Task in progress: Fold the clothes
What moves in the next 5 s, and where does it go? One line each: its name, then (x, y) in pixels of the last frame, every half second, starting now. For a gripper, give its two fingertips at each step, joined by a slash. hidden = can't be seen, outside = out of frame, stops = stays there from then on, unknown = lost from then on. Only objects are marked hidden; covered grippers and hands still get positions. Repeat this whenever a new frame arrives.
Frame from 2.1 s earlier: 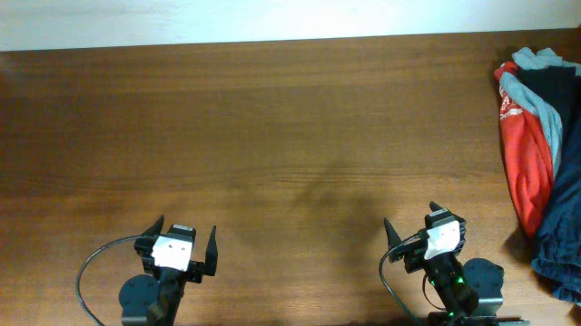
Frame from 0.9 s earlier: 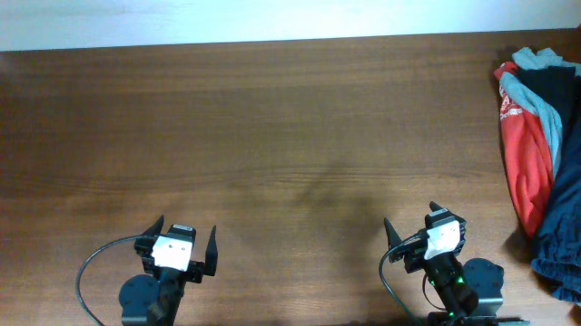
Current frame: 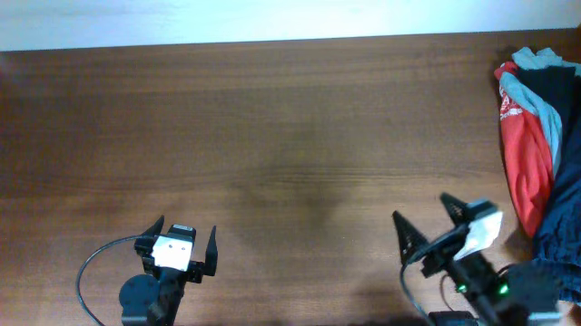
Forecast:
navy blue shorts: (565, 217) (565, 217) (565, 217) (565, 217) (565, 217) (563, 214) (529, 182) (436, 162) (381, 165) (356, 165) (351, 164)
robot's left gripper: (164, 218)/(212, 228) (164, 219)/(212, 228) (164, 219)/(212, 228) (164, 219)/(212, 228) (164, 219)/(212, 228) (164, 219)/(212, 228) (164, 219)/(212, 228) (164, 219)/(212, 228) (164, 219)/(212, 228) (175, 210)/(223, 226) (183, 187)/(230, 209)
robot's right gripper: (396, 211)/(441, 194) (423, 165)/(468, 181) (541, 214)/(562, 258) (537, 233)/(551, 262) (535, 236)/(554, 271) (547, 242)/(547, 243) (511, 135)/(511, 136) (330, 119)/(330, 119) (278, 139)/(278, 139) (249, 151)/(273, 144) (355, 123)/(389, 125)

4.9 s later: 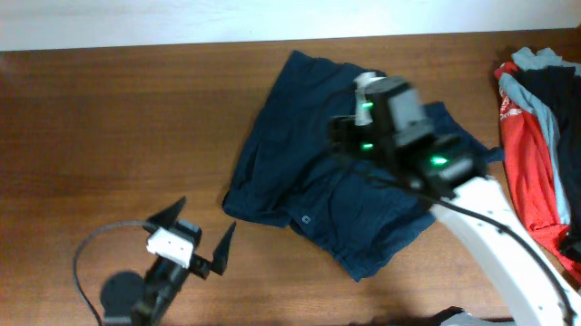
navy blue shorts: (351, 164) (351, 164) (351, 164) (352, 164) (292, 147) (265, 143) (261, 143) (260, 143) (260, 143) (260, 143) (253, 147)
robot's left gripper: (185, 199)/(232, 222) (189, 146)/(231, 154) (215, 181)/(234, 180) (236, 194)/(239, 194) (190, 118)/(191, 118) (151, 116)/(181, 111) (167, 149)/(178, 147) (119, 192)/(143, 185) (182, 243)/(202, 234) (209, 240)/(209, 240) (180, 219)/(180, 219)
robot's right gripper: (330, 127)/(363, 125) (384, 145)/(421, 154) (398, 152)/(437, 164) (398, 156)/(438, 168) (404, 162)/(444, 174) (401, 162)/(437, 172) (384, 171)/(417, 175) (409, 168)/(447, 172) (382, 183)/(424, 191) (378, 185)/(419, 194) (386, 186)/(425, 194)

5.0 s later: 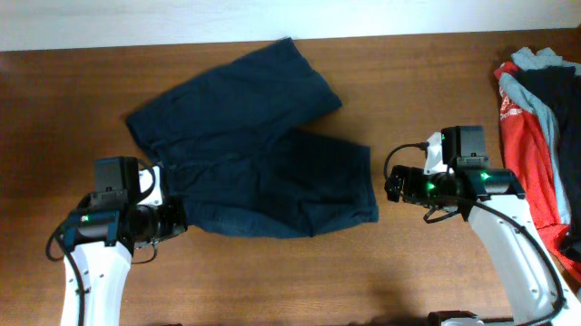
navy blue shorts: (253, 147) (251, 152) (251, 152) (252, 151) (254, 161) (256, 170) stops
robot's left gripper: (180, 219)/(180, 219) (172, 224)/(172, 224) (171, 223)/(171, 223) (172, 231)/(172, 231) (167, 239)/(170, 238) (162, 229)/(174, 224) (182, 202)/(192, 199) (205, 210)/(217, 207) stops
robot's right gripper: (386, 186)/(425, 194) (362, 220)/(388, 222) (351, 226)/(368, 223) (382, 231)/(382, 231) (392, 212)/(393, 212) (379, 198)/(402, 201) (364, 166)/(367, 167) (351, 168)/(377, 178) (352, 161)/(379, 172) (359, 156)/(380, 163) (359, 161)/(375, 166)

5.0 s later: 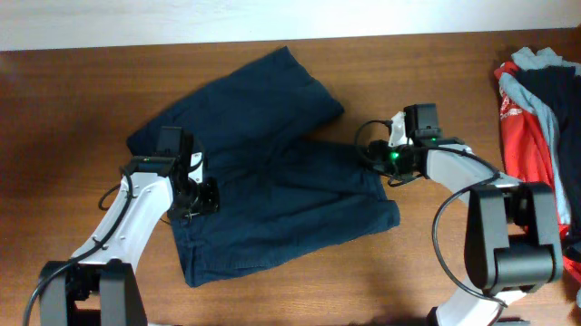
navy blue shorts: (257, 171) (261, 169) (272, 164) (279, 163) (280, 166) (272, 178) (270, 183) (270, 183) (278, 182) (298, 181) (298, 181)
robot's left gripper: (203, 209)/(218, 205) (203, 209)/(218, 205) (203, 209)/(218, 205) (207, 227)/(223, 223) (220, 221)/(220, 221) (201, 240)/(201, 240) (185, 242)/(191, 239) (164, 191)/(193, 179) (162, 182)/(193, 169) (161, 178)/(195, 165) (183, 154)/(207, 148)
robot's right gripper: (359, 161)/(375, 166) (366, 158)/(367, 159) (379, 132)/(379, 132) (388, 144)/(389, 144) (389, 146)/(389, 146) (390, 149)/(390, 149) (383, 148)/(403, 157) (362, 118)/(378, 122) (351, 132)/(353, 132) (382, 141)/(388, 145) (388, 155)/(396, 161)

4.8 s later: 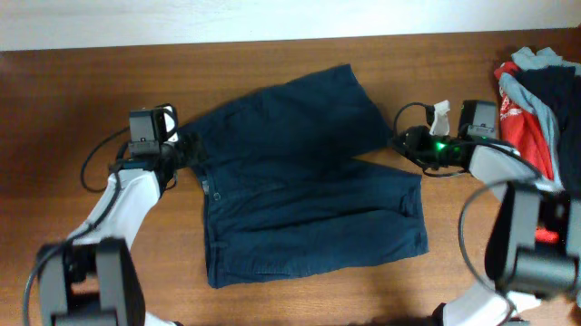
robot's left gripper: (169, 150)/(201, 141) (189, 143)/(202, 140) (185, 141)/(207, 136) (184, 138)/(210, 132) (178, 128)/(209, 121) (178, 133)/(210, 126) (185, 160)/(203, 157) (178, 234)/(203, 223) (201, 280)/(223, 266) (218, 282)/(218, 282) (206, 267)/(206, 267)
robot's right gripper: (388, 142)/(395, 147) (351, 194)/(360, 195) (278, 234)/(288, 229) (296, 247)/(307, 243) (351, 216)/(365, 214) (375, 172)/(391, 175) (377, 179)/(400, 181) (399, 227)/(433, 238) (400, 241)/(432, 259) (400, 240)/(431, 259) (401, 246)/(421, 260)

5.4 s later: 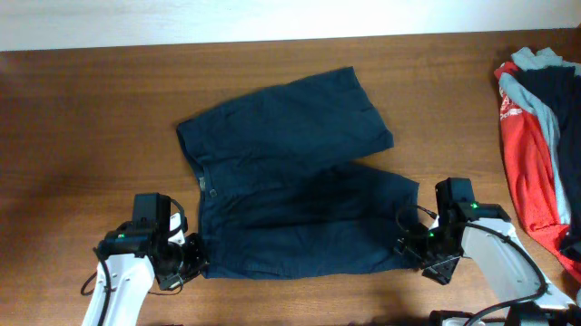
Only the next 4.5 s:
navy blue shorts: (296, 183) (296, 184) (295, 201) (292, 213) (286, 215) (281, 212) (280, 211) (277, 210) stops
robot's left gripper: (204, 267)/(204, 267) (204, 268)/(204, 268) (195, 260)/(195, 260) (161, 261)/(161, 261) (160, 226)/(160, 226) (154, 209)/(166, 204) (176, 182)/(185, 179) (210, 214)/(213, 213) (185, 198)/(189, 197) (204, 198)/(209, 197)
robot's right gripper: (395, 253)/(422, 273) (407, 264)/(408, 265) (412, 246)/(412, 246) (439, 235)/(440, 235) (391, 178)/(391, 178) (374, 153)/(392, 159) (368, 177)/(369, 177) (385, 223)/(386, 223) (401, 209)/(401, 209) (334, 146)/(335, 146)

